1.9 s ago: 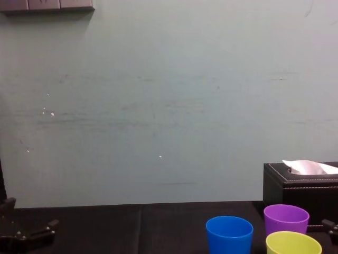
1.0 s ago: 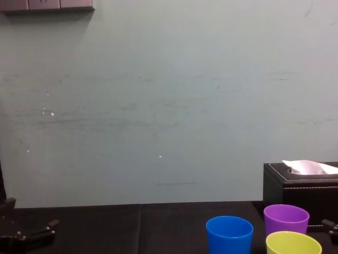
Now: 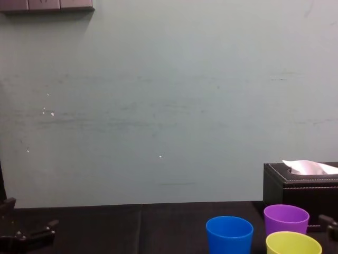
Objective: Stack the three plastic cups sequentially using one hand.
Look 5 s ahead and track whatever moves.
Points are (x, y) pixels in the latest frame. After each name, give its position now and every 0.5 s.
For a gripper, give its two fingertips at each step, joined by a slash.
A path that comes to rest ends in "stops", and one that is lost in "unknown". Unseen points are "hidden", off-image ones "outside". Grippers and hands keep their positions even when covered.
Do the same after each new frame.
yellow-green plastic cup: (293, 253) (293, 253) (293, 253) (293, 253) (293, 253) (293, 253) (293, 253) (293, 246) (275, 223) (258, 201) (243, 189)
right gripper: (321, 221)/(337, 202) outside outside (290, 253)/(330, 253) (278, 253)/(317, 245) (271, 253)/(311, 245) (270, 253)/(303, 247) (268, 250)/(302, 232) (251, 224)/(286, 208) (235, 197)/(270, 183) (220, 183)/(255, 170)

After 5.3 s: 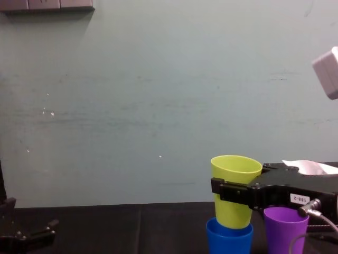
yellow-green plastic cup: (235, 191) (234, 198) (233, 204) (230, 234) (229, 240) stops
right gripper: (213, 185)/(247, 171) (212, 192)/(245, 178) (210, 199)/(243, 185) (211, 197)/(248, 180) (244, 197)/(284, 180) (280, 228)/(319, 210) (297, 252)/(334, 237) (284, 252)/(322, 238) (273, 246)/(311, 229) (268, 239)/(304, 223) (269, 237)/(300, 223)

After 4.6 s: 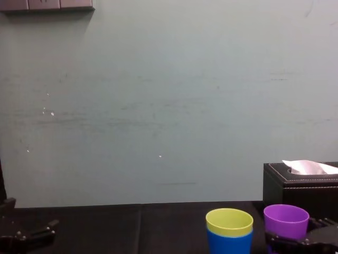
purple plastic cup: (286, 235) (286, 234) (286, 226) (281, 209) (267, 183) (254, 172) (242, 186) (234, 201) (231, 219) (229, 232) (229, 232)
right gripper: (267, 238)/(303, 222) (269, 236)/(299, 223) (269, 227)/(297, 214) (265, 210)/(294, 197) (251, 182)/(280, 171) (237, 170)/(267, 160) (226, 185)/(255, 174) (218, 201)/(247, 188) (217, 208)/(248, 193) (219, 206)/(253, 189) (242, 194)/(280, 180)

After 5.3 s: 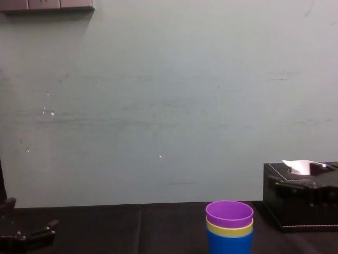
right gripper: (270, 183)/(312, 169) (287, 217)/(329, 198) stops

